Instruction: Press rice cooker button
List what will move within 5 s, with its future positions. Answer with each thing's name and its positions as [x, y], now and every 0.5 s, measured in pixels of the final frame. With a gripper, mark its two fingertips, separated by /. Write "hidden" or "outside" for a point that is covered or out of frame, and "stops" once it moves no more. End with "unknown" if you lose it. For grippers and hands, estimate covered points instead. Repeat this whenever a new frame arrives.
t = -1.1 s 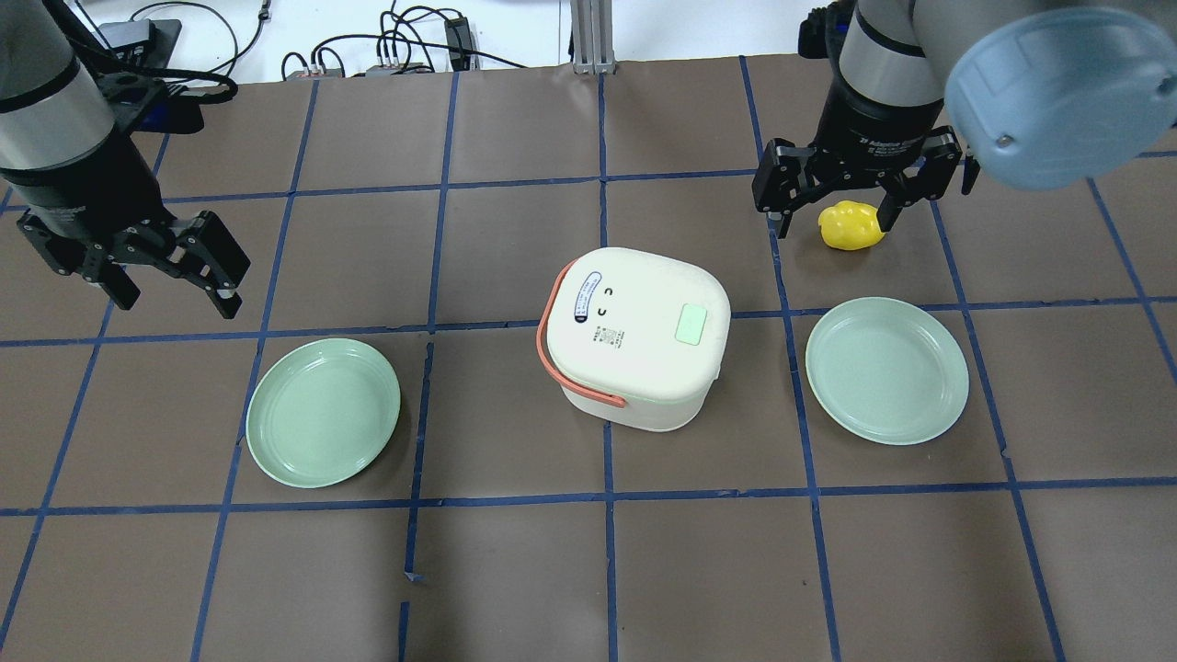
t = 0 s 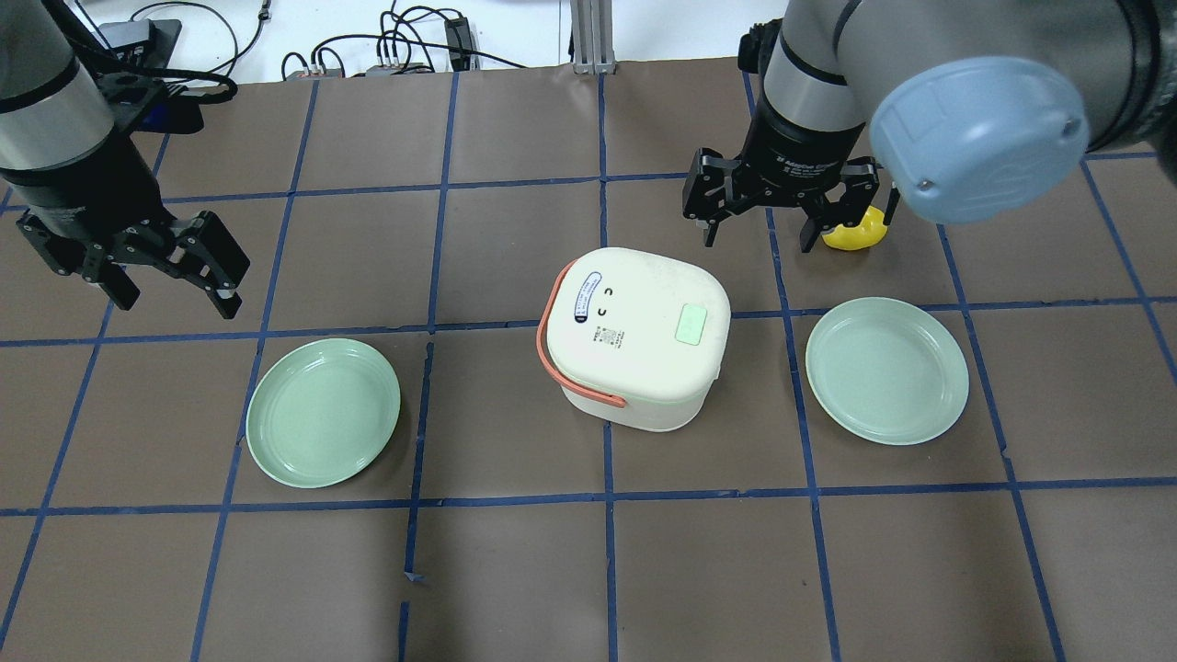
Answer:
robot's right gripper: [716, 238]/[804, 247] [688, 267]/[754, 279] [690, 295]/[703, 298] [681, 304]/[693, 306] [680, 301]/[694, 303] [687, 300]/[694, 301] [690, 314]/[694, 314] [689, 316]/[693, 317] stops

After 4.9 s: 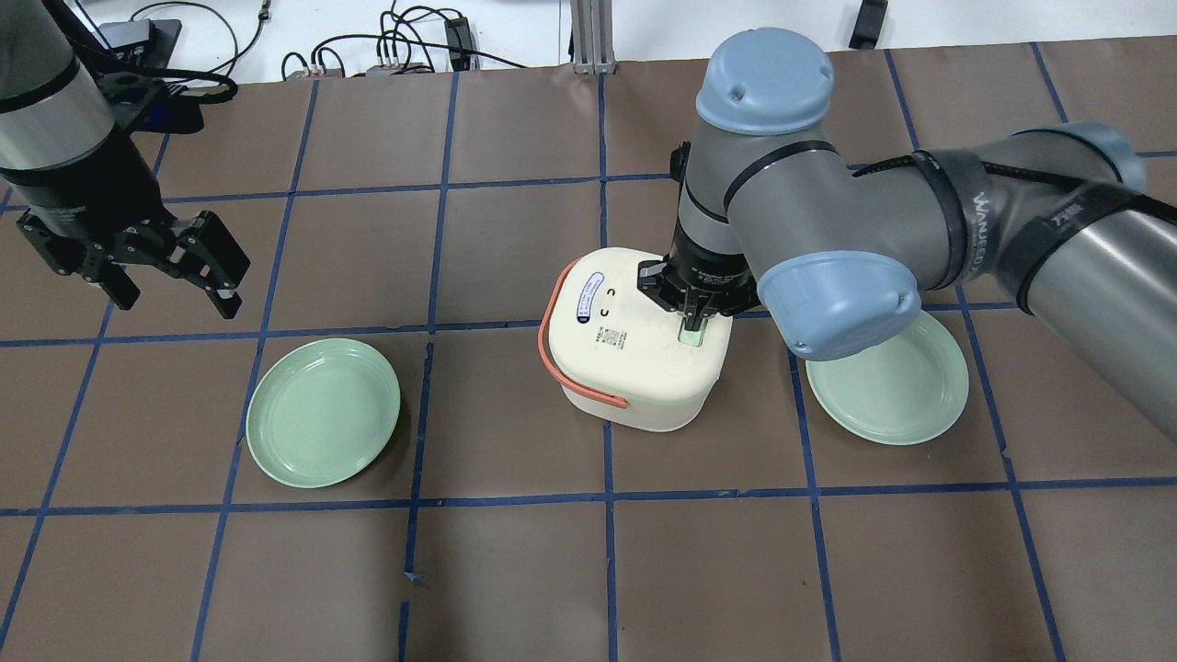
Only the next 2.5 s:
robot's right gripper: [690, 321]/[694, 321] [693, 317]/[698, 318] [706, 228]/[740, 233] [769, 153]/[864, 159] [788, 170]/[882, 171] [783, 201]/[877, 202]

